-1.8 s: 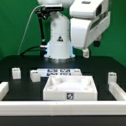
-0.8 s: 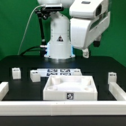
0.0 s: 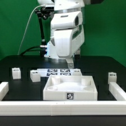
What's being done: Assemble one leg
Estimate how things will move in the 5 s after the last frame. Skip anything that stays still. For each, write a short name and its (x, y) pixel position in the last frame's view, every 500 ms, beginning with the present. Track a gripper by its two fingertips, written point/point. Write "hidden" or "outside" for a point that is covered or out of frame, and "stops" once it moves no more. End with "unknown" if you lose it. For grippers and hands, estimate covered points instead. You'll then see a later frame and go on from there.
white square tabletop: (70, 88) (70, 88) (70, 88) (70, 88) (71, 88) (71, 89) (70, 90) (68, 90) (78, 91) (88, 93) (90, 94)
gripper: (72, 67)/(77, 61) (72, 69)/(75, 63) (75, 73)/(75, 68) (73, 77)/(74, 71) (68, 86)/(69, 79) (67, 86)/(69, 79) (68, 83)/(68, 82) (68, 83)/(68, 82) (73, 84)/(73, 84) (84, 86)/(84, 85) (84, 87)/(84, 86)

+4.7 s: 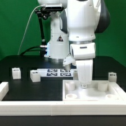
gripper: (84, 87)/(84, 86) (84, 87)/(84, 86) (84, 90)/(83, 84) (85, 91)/(83, 83) (90, 77)/(91, 71) (86, 77)/(93, 72) (95, 74)/(112, 71) (102, 72)/(119, 72) (100, 72)/(118, 72) (102, 71)/(120, 71) (105, 74)/(123, 74)

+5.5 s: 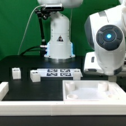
white table leg with tags: (112, 78) (111, 78) (111, 78) (111, 68) (110, 65) (114, 59) (118, 56) (114, 60) (115, 61) (116, 70) (117, 74)
gripper: (104, 77)/(120, 77) (108, 77)/(116, 77) (108, 77)/(116, 77) (107, 64)/(115, 64) (110, 68)/(118, 67) (106, 62)/(114, 61) (114, 59)/(123, 58) (109, 64)/(117, 62) (110, 64)/(118, 63) (110, 73)/(119, 72) (111, 77)/(120, 76)

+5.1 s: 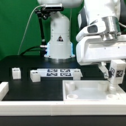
white table leg with tags: (117, 74) (115, 80) (114, 83) (114, 84) (113, 83) (113, 83) (113, 83) (113, 83) (113, 84) (113, 84) (111, 84)
gripper: (110, 78)/(119, 77) (108, 83)/(117, 82) (107, 87)/(116, 86) (107, 88)/(116, 87) (103, 89)/(121, 87) (102, 89)/(122, 86) (105, 81)/(125, 79) (103, 84)/(123, 79) (104, 85)/(121, 81) (109, 84)/(119, 82) (107, 83)/(117, 84)

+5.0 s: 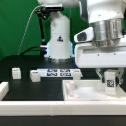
white table leg with tags: (111, 84) (111, 84) (114, 84) (114, 84) (114, 84) (114, 84) (113, 84) (112, 84) (113, 85) stops
gripper: (107, 83)/(117, 84) (109, 83)/(115, 85) (112, 83)/(116, 85) (106, 82)/(125, 84) (103, 84)/outside (105, 85)/(124, 83) (109, 85)/(120, 83) (106, 85)/(116, 85) (110, 84)/(114, 85) (115, 83)/(115, 85) (110, 83)/(122, 85)

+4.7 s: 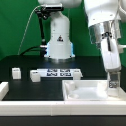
white table leg with tags: (114, 85) (114, 85) (114, 85) (114, 85) (112, 85) (111, 85) (113, 85) stops
gripper: (114, 83)/(116, 86) (110, 83)/outside (108, 84)/outside (109, 85)/(123, 83) (108, 85)/(119, 84) (107, 85)/(115, 85) (112, 84)/(114, 86) (115, 84)/(113, 86) (111, 83)/(119, 87) (108, 83)/outside (107, 84)/outside

